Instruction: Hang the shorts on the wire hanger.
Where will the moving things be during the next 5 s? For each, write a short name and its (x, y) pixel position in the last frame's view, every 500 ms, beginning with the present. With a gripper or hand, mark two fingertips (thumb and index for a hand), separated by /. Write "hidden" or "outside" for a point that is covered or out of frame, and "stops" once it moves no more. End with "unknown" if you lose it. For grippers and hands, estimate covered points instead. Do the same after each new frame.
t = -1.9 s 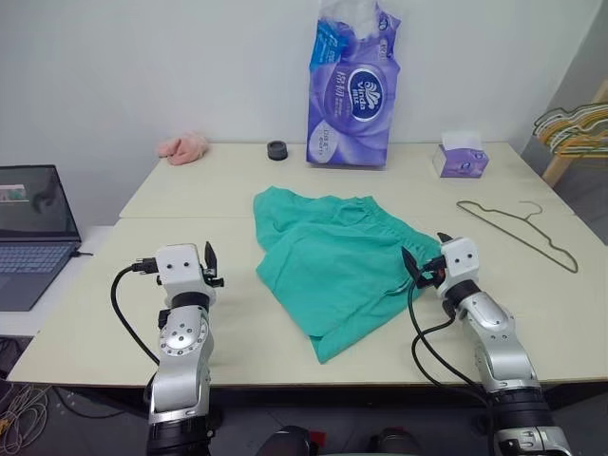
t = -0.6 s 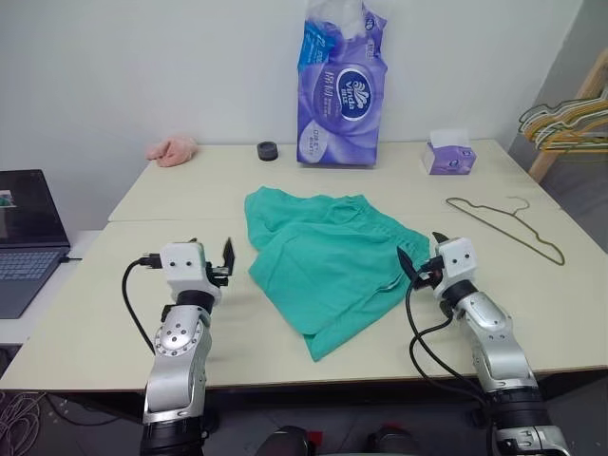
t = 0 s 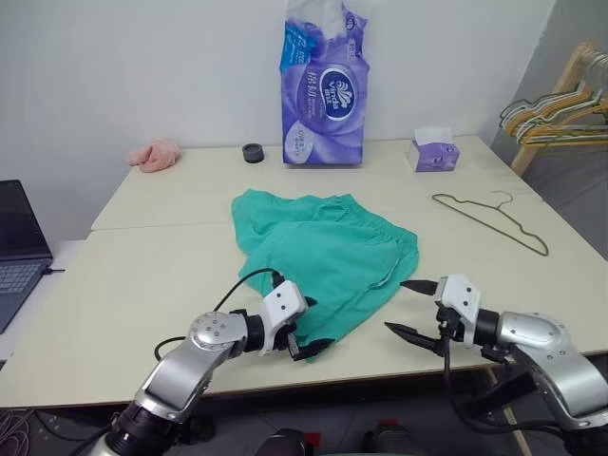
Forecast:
green shorts: (319, 261) (317, 261) (310, 253) (302, 248) (300, 258) (322, 282) (331, 294) (336, 300) (336, 303) (331, 306) (330, 306)
olive green wire hanger: (493, 219) (489, 219) (484, 216) (476, 213) (468, 212) (467, 212) (467, 212) (470, 213) (472, 214) (464, 211) (462, 210)
left gripper: (335, 340)/(317, 302) (328, 330)/(312, 310) (296, 288)/(286, 278) (277, 267)/(271, 263) (271, 291)/(265, 286) (281, 347)/(276, 338) (281, 373)/(277, 364) (289, 381)/(285, 361) (320, 341)/(308, 302) (360, 279)/(337, 244) (375, 261)/(348, 226)
right gripper: (385, 323)/(400, 283) (397, 307)/(415, 268) (398, 280)/(402, 246) (387, 248)/(383, 231) (387, 251)/(385, 247) (419, 292)/(418, 288) (432, 312)/(432, 308) (437, 317)/(440, 305) (439, 269)/(452, 241) (475, 222)/(505, 204) (506, 218)/(539, 205)

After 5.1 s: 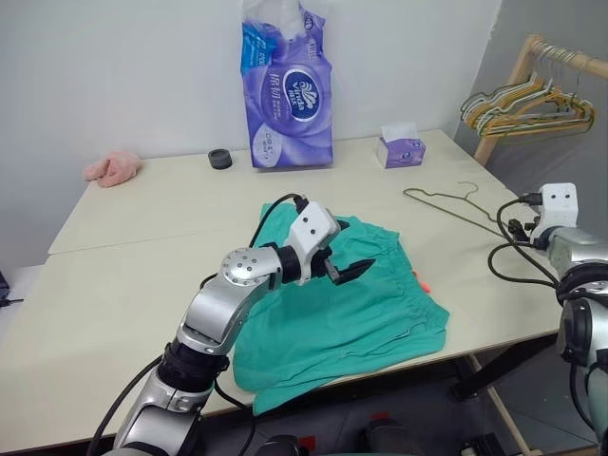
left gripper: (376, 259)/(350, 224) (347, 241)/(315, 214) (317, 218)/(281, 200) (310, 214)/(271, 198) (309, 214)/(270, 198) (306, 214)/(267, 199) (306, 229)/(271, 212) (329, 245)/(295, 223) (336, 255)/(305, 230) (335, 254)/(304, 228) (328, 239)/(295, 217)
right gripper: (511, 219)/(544, 207) (493, 204)/(527, 196) (461, 207)/(496, 200) (448, 213)/(482, 206) (445, 217)/(478, 208) (444, 219)/(476, 210) (449, 221)/(484, 213) (452, 230)/(486, 221) (445, 231)/(478, 219) stops

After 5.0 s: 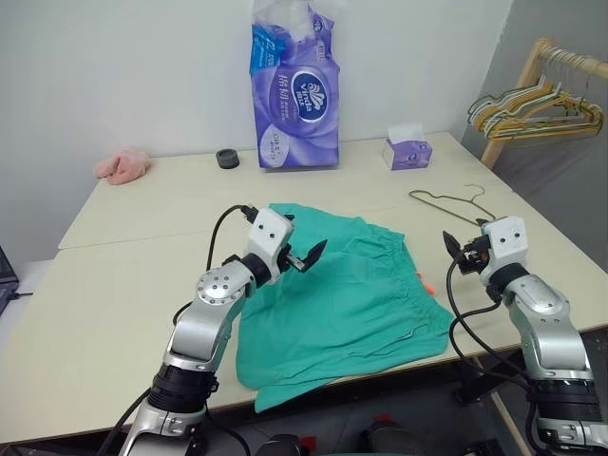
olive green wire hanger: (468, 212) (483, 225) (490, 232) (487, 231) (475, 227) (474, 227) (498, 230) (492, 246) (482, 247) (467, 248) (452, 249)
left gripper: (328, 239)/(295, 217) (328, 239)/(295, 217) (332, 245)/(300, 220) (343, 258)/(314, 230) (354, 259)/(326, 230) stops
right gripper: (443, 230)/(476, 219) (443, 230)/(476, 219) (457, 231)/(491, 222) (493, 235)/(529, 229) (511, 243)/(544, 235) (508, 261)/(532, 251) (501, 269)/(508, 266) (517, 296)/(522, 293) (499, 299)/(504, 295) (487, 300)/(492, 296) (475, 300)/(480, 296)
human hand: outside (540, 265)/(534, 270) (581, 284)/(579, 294) outside outside outside outside outside outside outside outside

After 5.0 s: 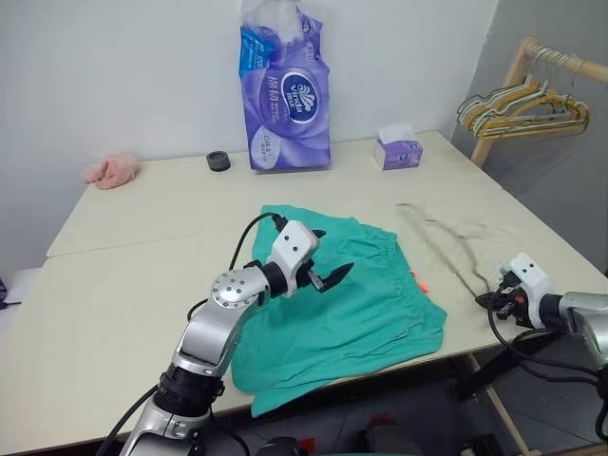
olive green wire hanger: (452, 249) (435, 256) (434, 256) (433, 256) (435, 256) (426, 229) (396, 227) (378, 222) (367, 215) (364, 218) (376, 235)
left gripper: (354, 263)/(327, 233) (357, 264)/(330, 233) (357, 270)/(332, 236) (354, 290)/(337, 247) (354, 279)/(335, 238) (315, 219)/(289, 190) (320, 248)/(302, 220) (328, 278)/(317, 251) (331, 286)/(324, 266) (327, 278)/(324, 272) (329, 277)/(325, 272)
right gripper: (475, 300)/(480, 296) (475, 300)/(484, 294) (463, 271)/(490, 253) (456, 273)/(479, 261) (462, 272)/(471, 267) (466, 241)/(470, 238) (436, 221)/(438, 216) (417, 208)/(418, 203) (407, 200)/(409, 196) (402, 209)/(406, 197) (405, 256)/(420, 216)

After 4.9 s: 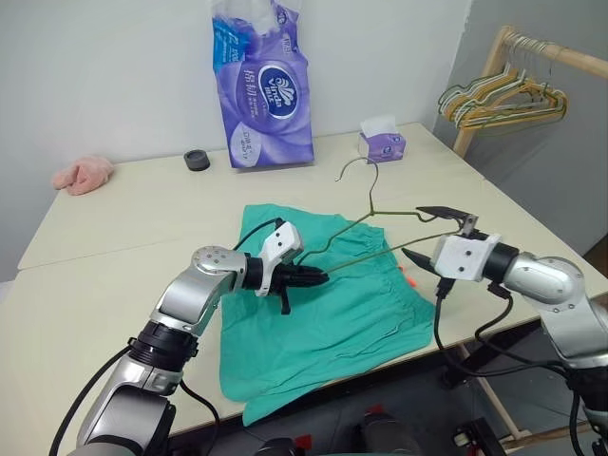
green shorts: (317, 309) (317, 309) (318, 309) (319, 309) (319, 309) (321, 307) (324, 304) (326, 302) (323, 303) (322, 300) (308, 299)
olive green wire hanger: (374, 231) (384, 251) (391, 251) (398, 251) (414, 257) (422, 258) (430, 258) (430, 259) (419, 249) (391, 231) (360, 225)
left gripper: (330, 278)/(326, 273) (325, 274)/(322, 268) (324, 265)/(319, 254) (323, 257)/(315, 241) (307, 237)/(295, 219) (306, 248)/(295, 229) (305, 259)/(296, 238) (304, 257)/(295, 236) (302, 247)/(291, 225) (303, 225)/(288, 202) (305, 196)/(283, 161)
right gripper: (401, 249)/(415, 208) (423, 286)/(440, 246) (425, 292)/(437, 265) (428, 298)/(435, 283) (438, 314)/(442, 310) (447, 314)/(451, 310) (457, 314)/(461, 310) (455, 312)/(459, 307) (441, 297)/(444, 293) (411, 277)/(413, 273) (380, 273)/(383, 270)

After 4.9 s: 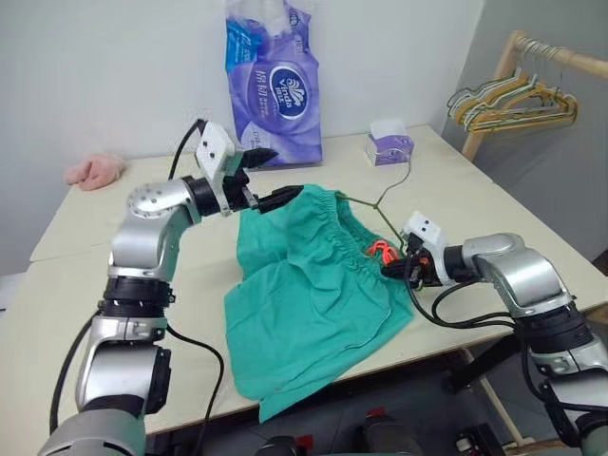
green shorts: (310, 297) (303, 308) (301, 311) (301, 311) (302, 312) (300, 311) (300, 310) (300, 310) (302, 310) stops
olive green wire hanger: (363, 221) (347, 238) (343, 249) (339, 254) (338, 256) (336, 249) (335, 245) (327, 246) (324, 246) (326, 245) (322, 253)
left gripper: (304, 186)/(278, 153) (307, 235)/(301, 191) (295, 276)/(300, 230) (297, 270)/(296, 251) (298, 266)/(294, 262) (295, 260)/(292, 257) (294, 257)/(290, 254) (288, 258)/(284, 255) (284, 262)/(280, 258) (285, 262)/(281, 259) (281, 265)/(277, 262)
right gripper: (381, 272)/(384, 268) (377, 280)/(380, 276) (377, 279)/(380, 275) (377, 278)/(383, 266) (397, 276)/(406, 250) (410, 289)/(428, 256) (392, 292)/(408, 275) (391, 283)/(399, 277) (398, 280)/(403, 276) (402, 281)/(407, 277) (405, 280)/(410, 276)

